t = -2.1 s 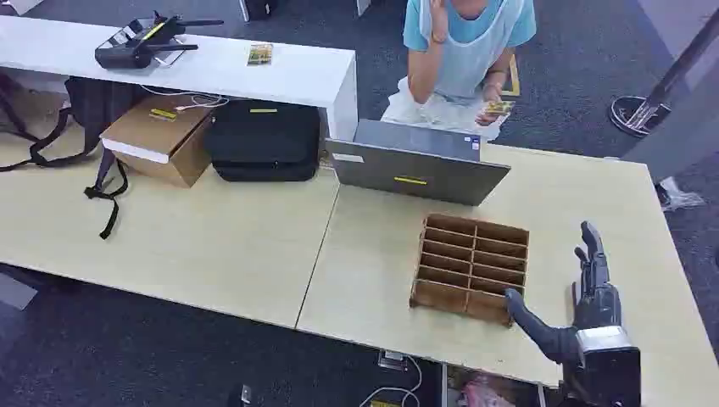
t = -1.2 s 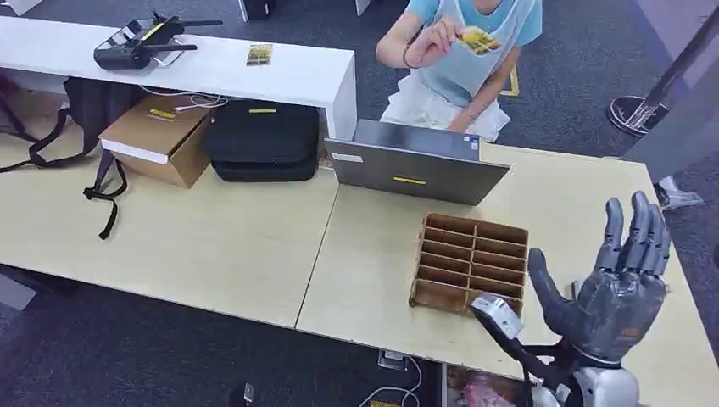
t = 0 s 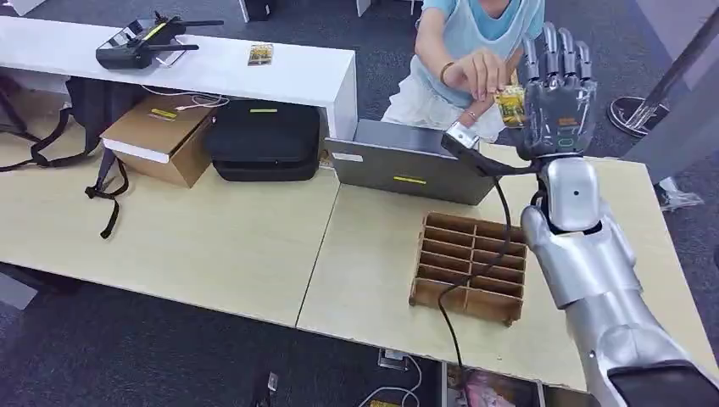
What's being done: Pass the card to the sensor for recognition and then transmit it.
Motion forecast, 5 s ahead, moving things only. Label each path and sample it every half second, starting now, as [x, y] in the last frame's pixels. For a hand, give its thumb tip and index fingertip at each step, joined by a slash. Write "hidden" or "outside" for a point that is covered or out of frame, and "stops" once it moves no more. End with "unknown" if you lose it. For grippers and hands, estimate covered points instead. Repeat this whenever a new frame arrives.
yellow printed card: [512, 106] [512, 105] [520, 76] [541, 73] [604, 90] [661, 175] [635, 239] [615, 258] [632, 282] [639, 298] [633, 304]
robot hand: [521, 119]/[528, 40] [522, 118]/[530, 42] [529, 85]/[536, 67] [539, 83]/[550, 66] [610, 96]/[629, 83] [668, 179]/[687, 174] [643, 243]/[662, 236] [622, 261]/[639, 254] [642, 286]/[659, 281] [648, 301]/[665, 298] [641, 309]/[656, 304]
human hand on the left: [494, 88]/[502, 87] [493, 91]/[500, 89] [501, 78]/[509, 72] [421, 107]/[413, 124] [418, 120]/[412, 128] stops

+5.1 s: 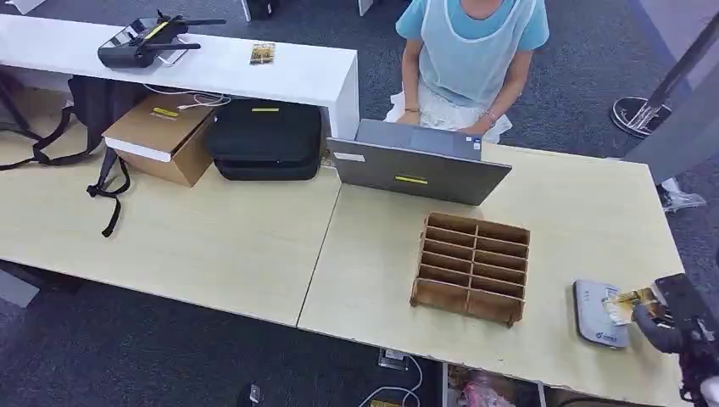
yellow printed card: [631, 306] [622, 295] [613, 283] [570, 198] [526, 113] [501, 84] [434, 66] [336, 43] [320, 60] stops
robot hand: [639, 310]/[654, 306] [630, 300]/[643, 293] [620, 289]/[631, 281] [573, 206]/[583, 194] [527, 123]/[535, 108] [504, 106]/[511, 75] [523, 116]/[535, 56] [597, 102]/[624, 20] [656, 96]/[691, 13] outside outside
human hand on the left: [418, 120]/[412, 128] [420, 118]/[414, 127] [421, 116]/[416, 126] [451, 102]/[450, 110] [480, 88]/[484, 95] [485, 83]/[490, 90] [428, 62]/[426, 65] [345, 33]/[334, 30] [370, 48]/[364, 50] [460, 71]/[466, 78] [445, 87]/[448, 96]

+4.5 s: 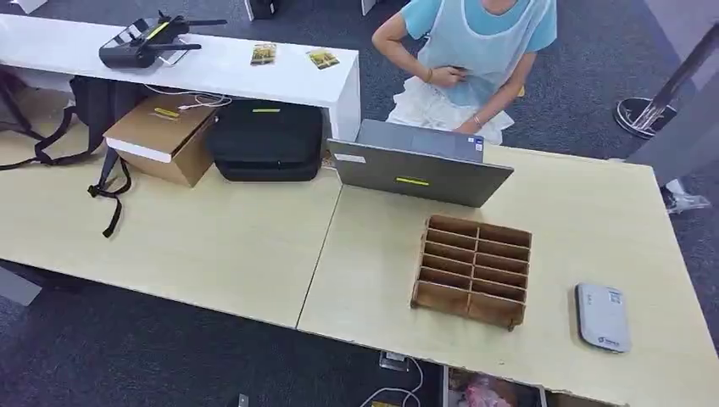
robot hand: outside outside outside [549, 369]/[572, 302] [515, 353]/[530, 287] [505, 346]/[521, 281] [502, 341]/[517, 277] [499, 335]/[514, 272] [497, 328]/[511, 265] stops
human hand on the left: [460, 71]/[466, 78] [445, 87]/[448, 96] [430, 103]/[429, 115] [421, 112]/[418, 126] stops

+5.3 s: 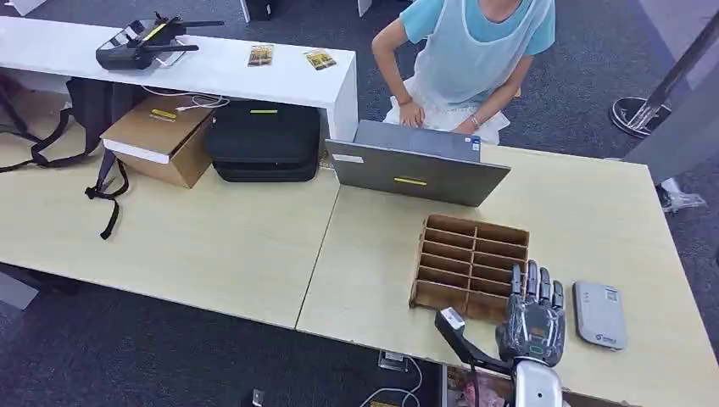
robot hand: [501, 327]/[517, 268] [502, 324]/[515, 271] [502, 322]/[513, 275] [506, 320]/[515, 281] [511, 318]/[518, 287] [517, 317]/[522, 294] [519, 319]/[530, 283] [515, 324]/[536, 264] [499, 323]/[517, 261] [490, 318]/[505, 255] [497, 320]/[517, 259]

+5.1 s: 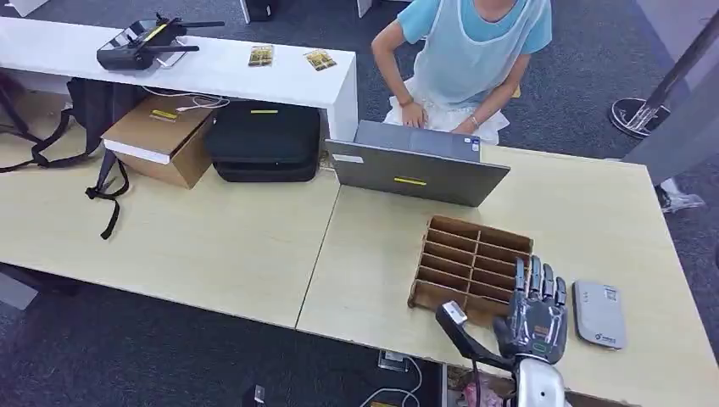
tan card: hidden hidden hidden hidden hidden hidden hidden hidden hidden [509, 286] [510, 258]
robot hand: [499, 320]/[520, 261] [509, 324]/[530, 268] [506, 325]/[528, 267] [497, 322]/[515, 265] [493, 317]/[507, 266] [495, 315]/[507, 272] [498, 311]/[507, 281] [500, 308]/[507, 287] [500, 304]/[508, 285] [500, 292]/[510, 276] [503, 269]/[511, 254]

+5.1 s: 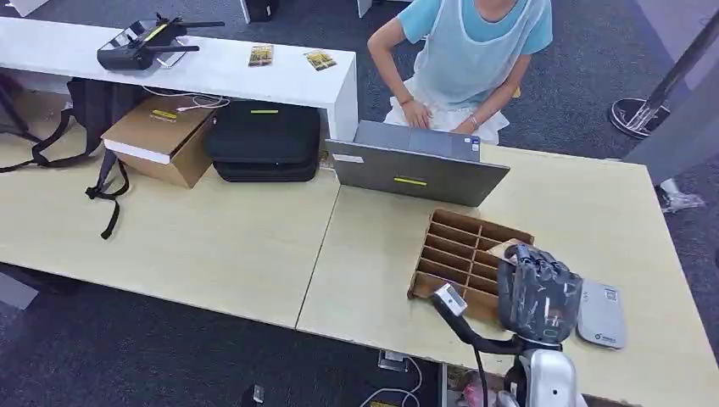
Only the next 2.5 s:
tan card: [510, 253] [497, 141] hidden hidden hidden hidden
robot hand: [503, 264]/[511, 250] [489, 151]/[494, 134] [458, 94]/[461, 72] [448, 100]/[450, 54] [443, 118]/[446, 44] [469, 109]/[492, 18]
human hand on the left: [430, 112]/[428, 128] [461, 64]/[470, 96] [469, 52]/[477, 72] [462, 63]/[469, 77] [453, 78]/[460, 90] [425, 118]/[426, 136]
human hand on the right: [455, 129]/[451, 136] [455, 129]/[451, 136] [458, 129]/[452, 136] [466, 115]/[460, 122] [475, 97]/[469, 105] [475, 102]/[467, 115]

